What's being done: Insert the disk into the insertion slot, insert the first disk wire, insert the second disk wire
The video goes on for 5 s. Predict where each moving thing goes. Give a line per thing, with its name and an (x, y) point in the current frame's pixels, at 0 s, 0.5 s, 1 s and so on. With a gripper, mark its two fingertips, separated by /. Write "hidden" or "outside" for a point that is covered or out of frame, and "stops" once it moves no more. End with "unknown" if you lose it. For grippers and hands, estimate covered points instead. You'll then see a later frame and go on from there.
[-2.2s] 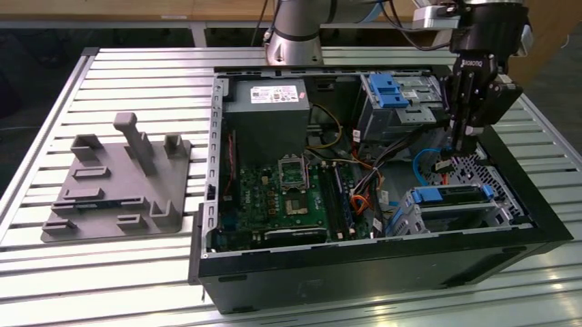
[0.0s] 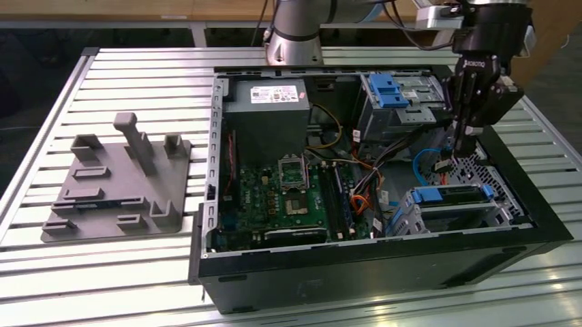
gripper: (460, 151)/(463, 152) (460, 150)/(463, 152) (458, 151)/(461, 152) (460, 154)/(462, 156) (462, 158)/(465, 160) (465, 157)/(468, 159) (460, 153)/(463, 155) (461, 152)/(463, 154) (463, 155)/(466, 158) (465, 158)/(467, 161) (466, 161)/(468, 164)

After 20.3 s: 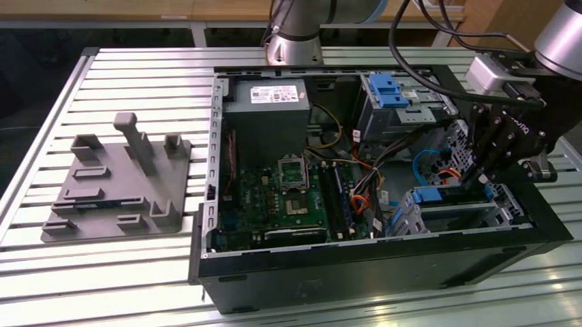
gripper: (468, 187)/(470, 190) (468, 186)/(470, 190) (469, 184)/(471, 188) (468, 184)/(471, 188) (468, 185)/(470, 188) (467, 186)/(469, 189) (466, 187)/(468, 191) (465, 187)/(469, 192) (465, 178)/(475, 194) (472, 169)/(482, 184) (479, 157)/(490, 172)

